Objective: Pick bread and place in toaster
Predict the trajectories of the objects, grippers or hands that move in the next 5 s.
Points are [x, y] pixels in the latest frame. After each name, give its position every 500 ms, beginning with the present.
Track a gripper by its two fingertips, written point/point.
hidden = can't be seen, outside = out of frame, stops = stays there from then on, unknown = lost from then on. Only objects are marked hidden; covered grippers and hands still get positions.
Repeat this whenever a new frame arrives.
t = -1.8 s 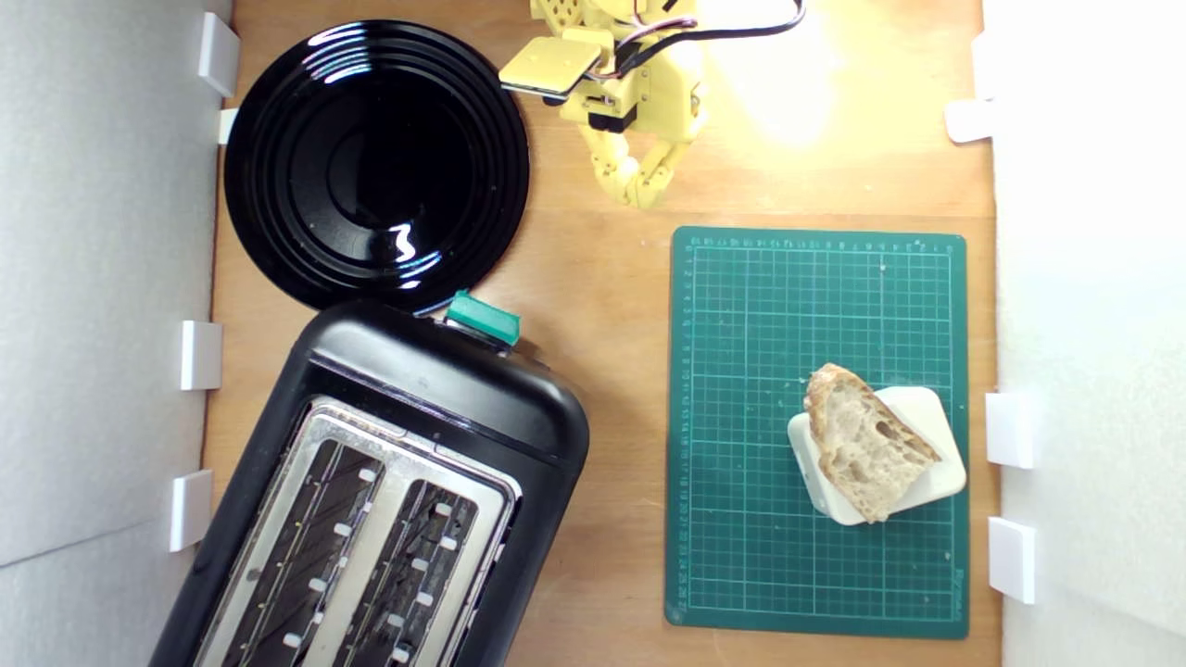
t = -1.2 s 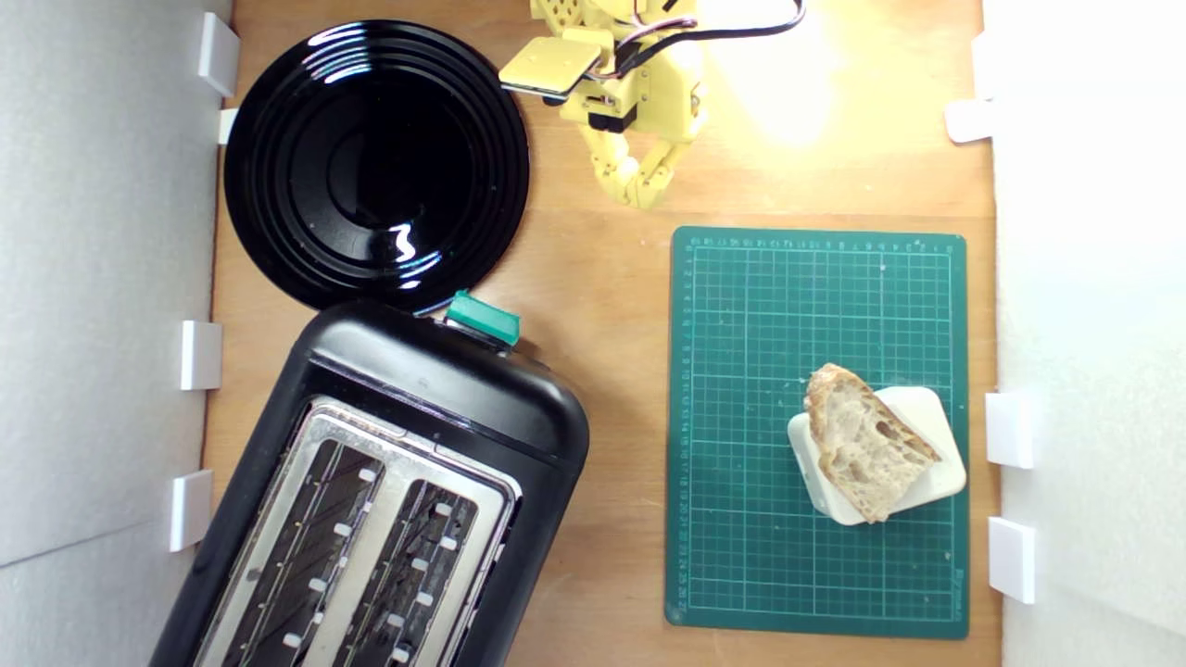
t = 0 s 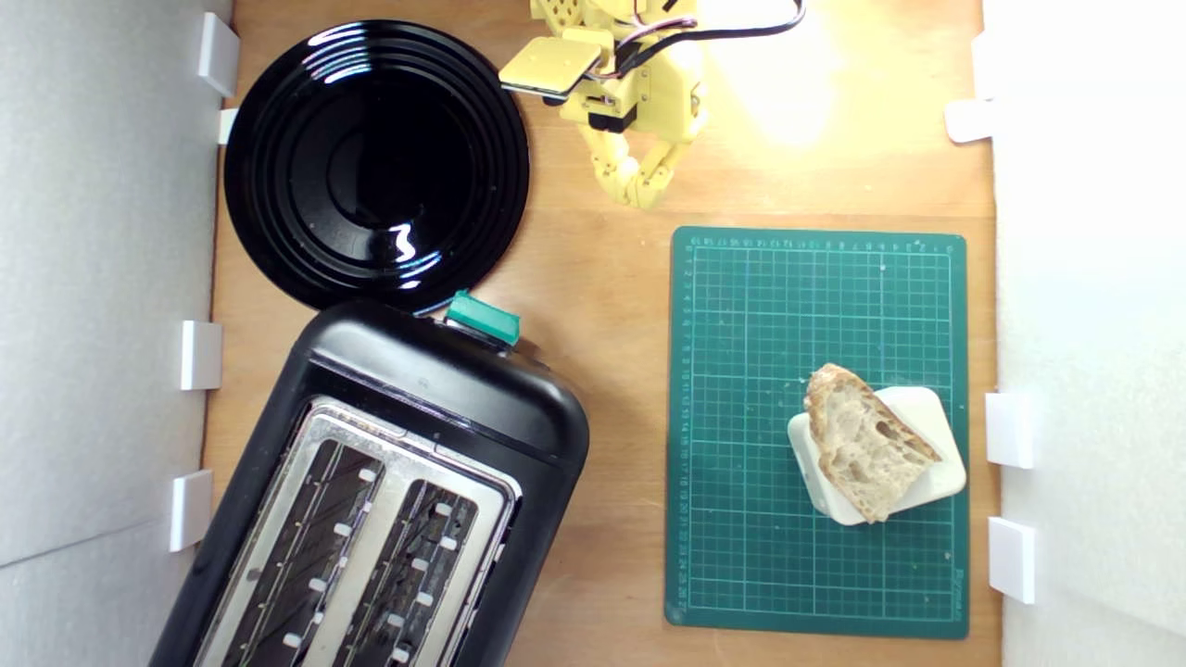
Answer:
yellow gripper: [632, 200]/[645, 204] [632, 200]/[645, 204] [632, 200]/[645, 204] [632, 200]/[645, 204] [640, 201]/[652, 205] [655, 236]/[668, 241] [666, 277]/[681, 283] [677, 293]/[692, 299] [720, 305]/[738, 312] [732, 317]/[771, 333] [744, 331]/[801, 356]

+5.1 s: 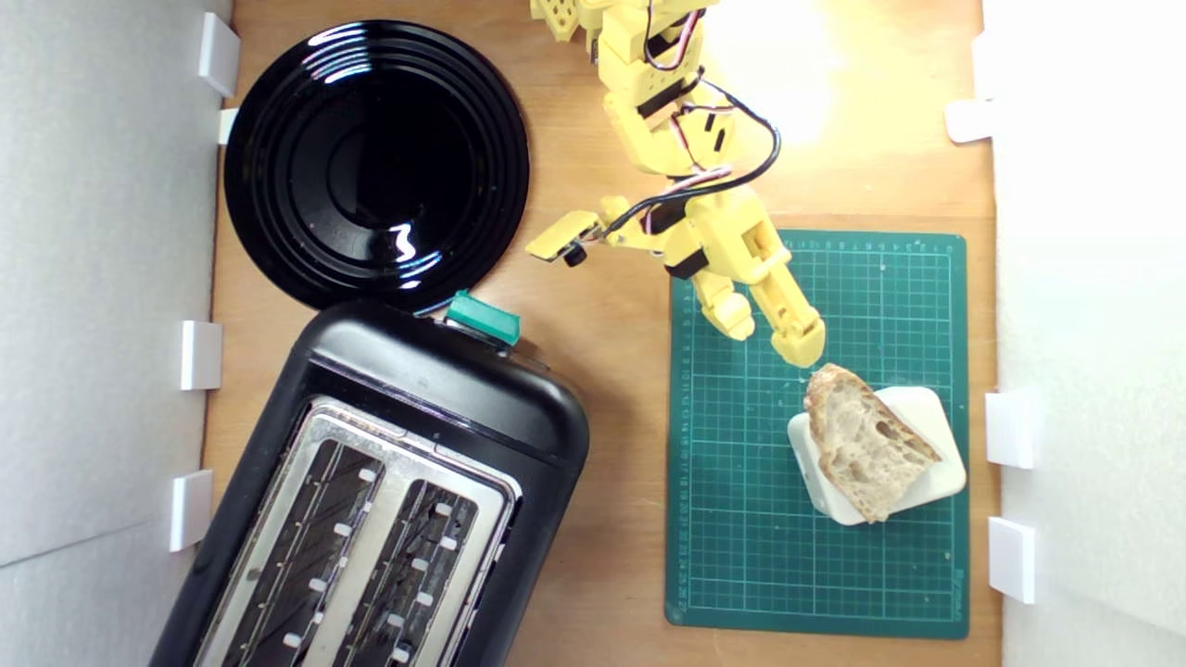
slice of bread: [865, 445] [865, 445] [865, 445] [865, 445] [865, 445] [867, 454] [854, 472] [819, 497] [783, 521] [674, 502] [515, 449]
yellow gripper: [745, 335]/[804, 363] [775, 350]/[845, 375] [799, 375]/[870, 398] [812, 395]/[882, 417] [821, 396]/[878, 415] [828, 398]/[878, 417] [821, 411]/[877, 435] [777, 422]/[857, 442] [732, 432]/[837, 449] [627, 417]/[749, 431] [482, 366]/[593, 391]

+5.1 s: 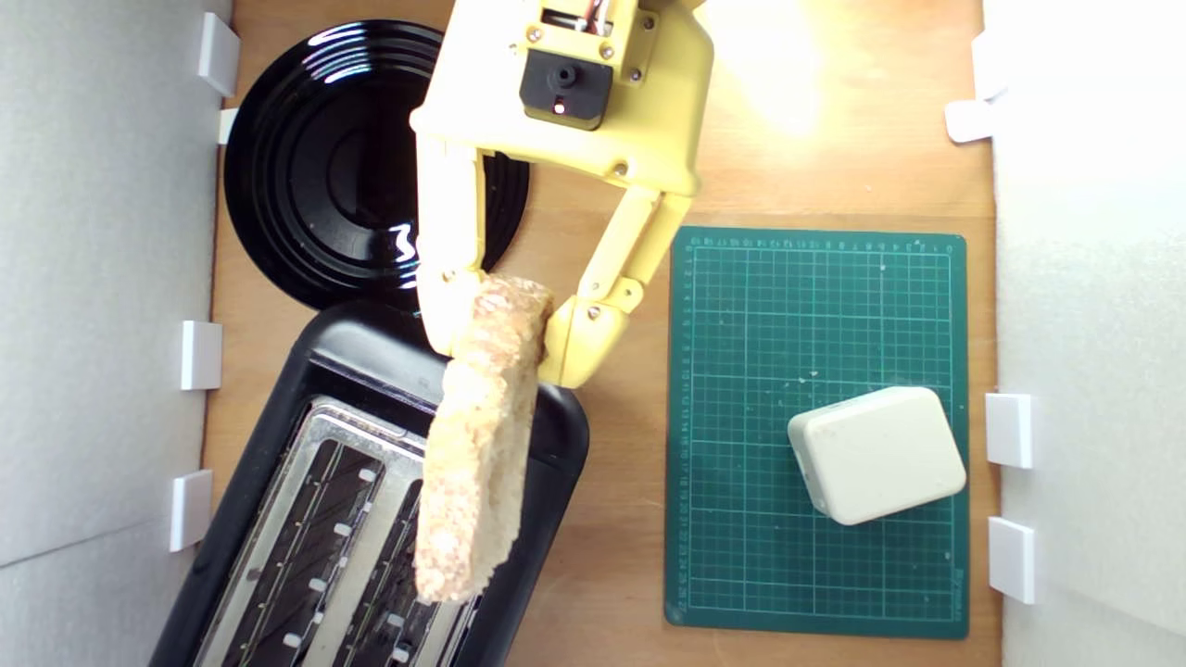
slice of bread: [482, 437] [397, 415] [341, 405] [328, 413] [315, 421] [310, 429] [312, 460] [306, 498] [299, 534] [303, 559] [309, 571]
yellow gripper: [452, 354]/[560, 382] [381, 337]/[475, 372] [335, 329]/[418, 371] [326, 338]/[404, 380] [317, 346]/[389, 390] [313, 357]/[381, 402] [309, 388]/[378, 432] [302, 425]/[372, 469] [294, 459]/[367, 506] [295, 476]/[368, 520] [311, 482]/[388, 521]

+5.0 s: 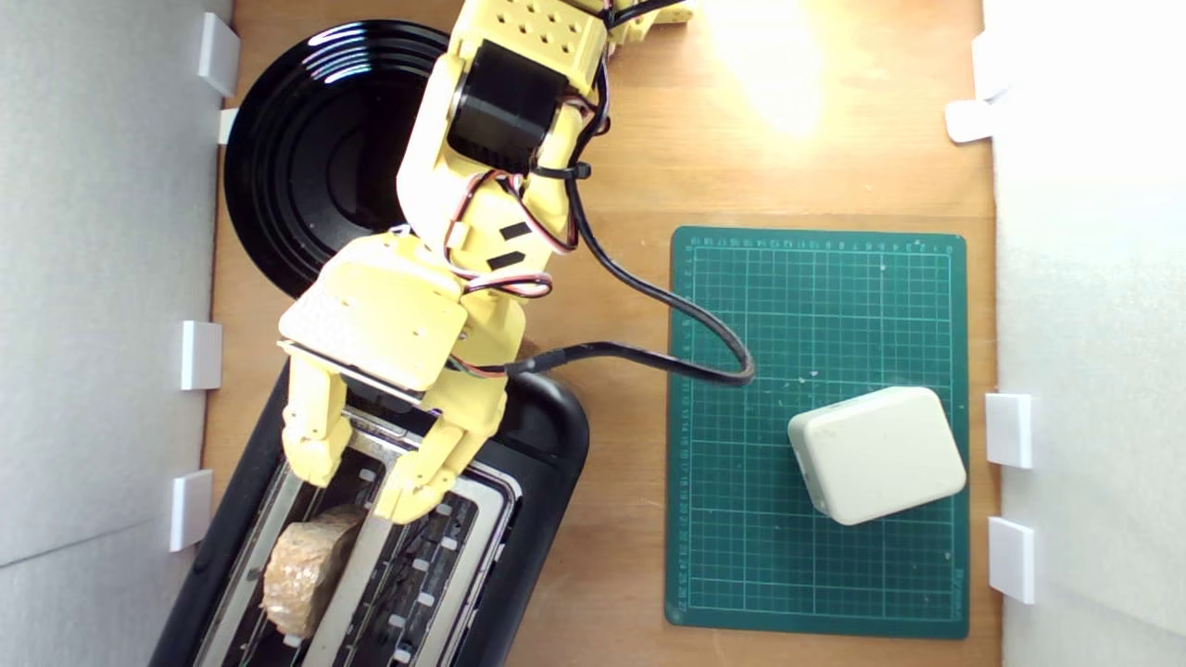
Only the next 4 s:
yellow gripper: [313, 482]/[391, 521] [364, 420]/[449, 461] [590, 337]/[648, 351] [696, 274]/[748, 284] [662, 245]/[705, 259] [648, 227]/[664, 232] [642, 215]/[655, 217] stops

